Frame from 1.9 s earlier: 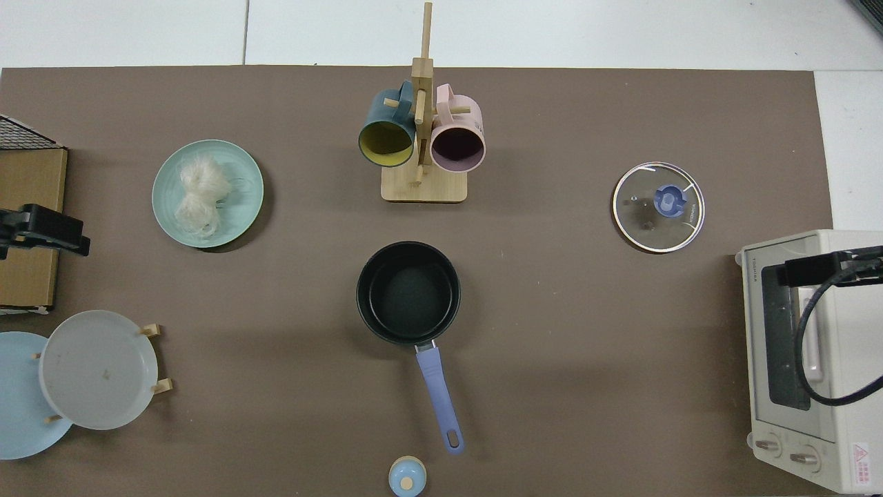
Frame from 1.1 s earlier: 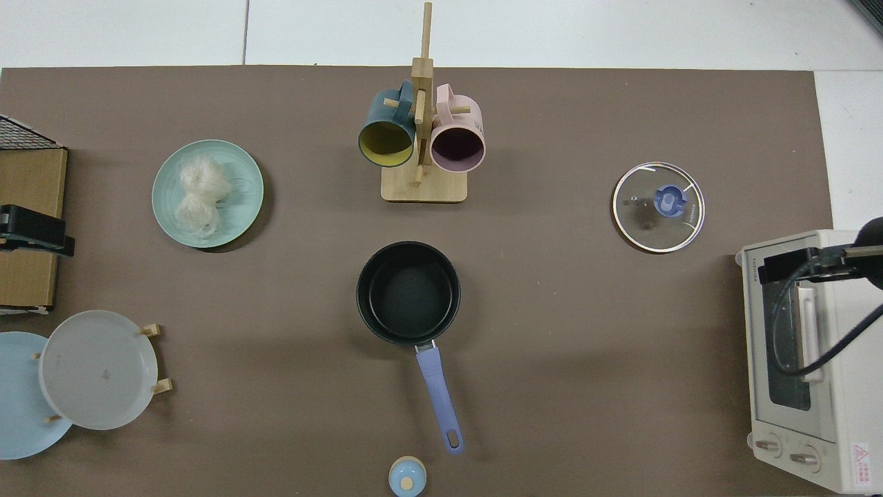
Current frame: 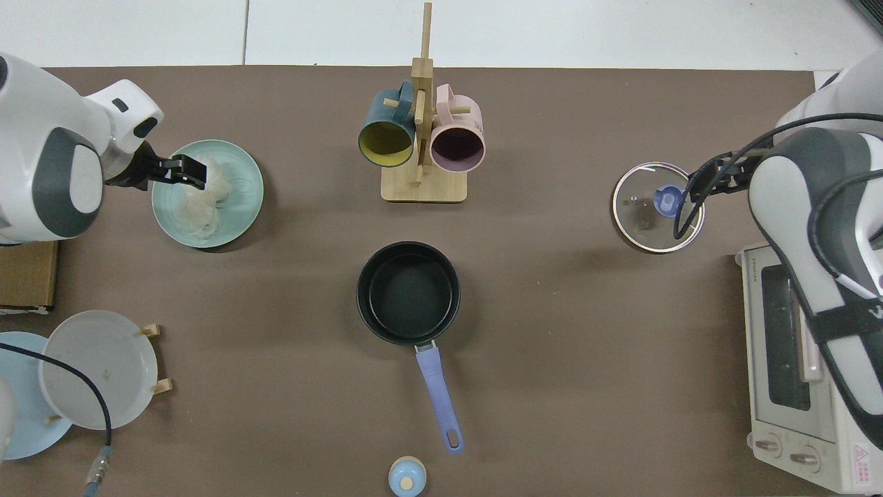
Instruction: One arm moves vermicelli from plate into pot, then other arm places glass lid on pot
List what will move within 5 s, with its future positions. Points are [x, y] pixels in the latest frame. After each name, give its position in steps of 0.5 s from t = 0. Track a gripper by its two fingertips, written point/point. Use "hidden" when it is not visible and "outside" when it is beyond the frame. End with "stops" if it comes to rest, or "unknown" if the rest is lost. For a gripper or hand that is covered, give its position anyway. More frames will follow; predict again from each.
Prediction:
white vermicelli bundle: [201, 196] [201, 196] [201, 196] [198, 194] [143, 218] [144, 246] [284, 262] [383, 291] [410, 303] stops
glass lid with blue knob: [658, 207] [658, 207] [658, 207] [658, 207] [657, 207] [657, 204] [661, 195] [678, 187] [695, 191] [696, 203] [651, 223]
robot's left gripper: [200, 184]/[147, 186] [224, 194]/[175, 194] [216, 196]/[192, 196] [210, 192]/[191, 193] [158, 211]/[134, 212] [131, 246]/[104, 247] [283, 253]/[257, 256] [412, 289]/[389, 290] [422, 305]/[402, 306] [435, 293]/[381, 297] [340, 257]/[274, 262]
robot's right gripper: [758, 195]/[698, 197] [728, 185]/[673, 188] [704, 183]/[653, 186] [690, 197]/[642, 203] [691, 202]/[645, 211] [679, 210]/[652, 216] [676, 204]/[655, 209] [695, 191]/[673, 196] [715, 197]/[691, 203] [718, 213]/[694, 218] [667, 225]/[642, 229]

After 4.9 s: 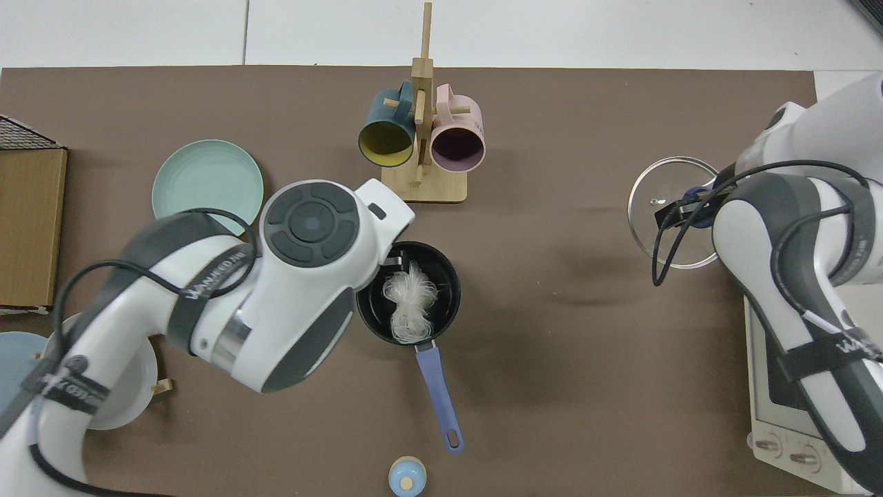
glass lid with blue knob: [683, 213] [571, 248] [473, 279] [424, 293] [410, 290] [406, 290] stops
robot's left gripper: [382, 268]/[321, 272] [213, 249]/[141, 252] [151, 266]/[79, 268] [153, 268]/[80, 270] [153, 268]/[80, 269] [145, 268]/[70, 270] stops
robot's right gripper: [697, 221]/[673, 226] [583, 248]/[558, 248] [483, 294]/[456, 291] [436, 302]/[411, 296] [426, 299]/[403, 293] [421, 300]/[397, 294] stops

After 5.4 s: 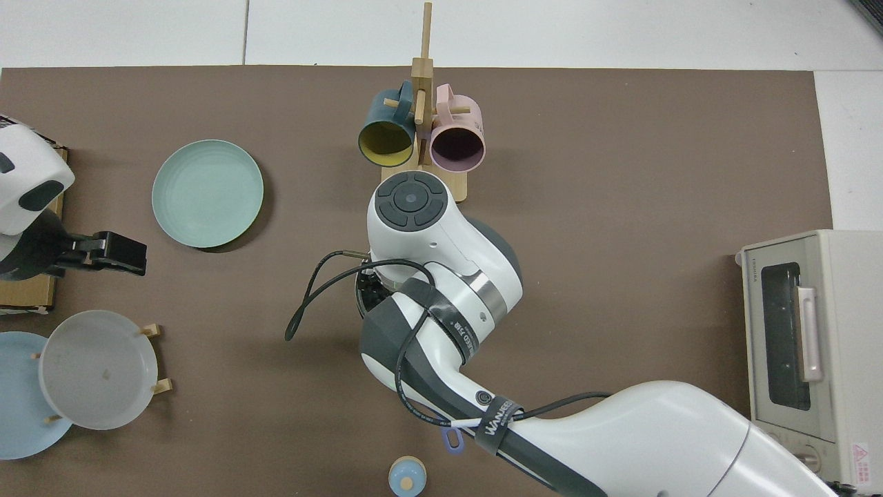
robot's right gripper: [419, 302]/[395, 297] [417, 303]/[394, 297] [419, 303]/[396, 297] [421, 300]/[398, 293] [417, 304]/[395, 296] [414, 307]/[392, 300] [415, 308]/[392, 301] [416, 309]/[393, 303] [424, 312]/[393, 303] [436, 313]/[385, 300] [432, 310]/[379, 297]

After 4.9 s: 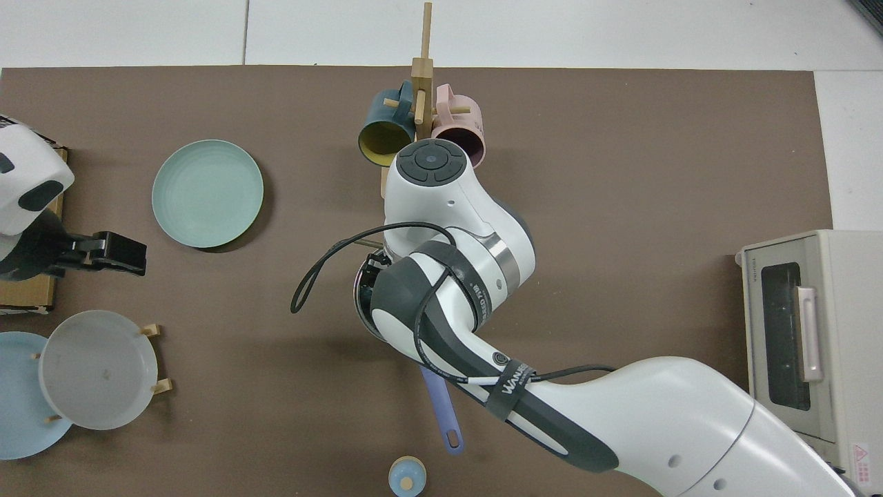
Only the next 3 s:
robot's left gripper: [140, 268]/[65, 270] [139, 268]/[63, 270] [138, 268]/[63, 270] [139, 268]/[63, 270] [142, 268]/[67, 270] [140, 268]/[64, 270] [121, 268]/[44, 273]
robot's right gripper: [437, 310]/[385, 296] [430, 299]/[373, 287] [493, 252]/[431, 242] [614, 242]/[550, 238] [745, 228]/[675, 227] [869, 218]/[790, 209] outside/[806, 223]

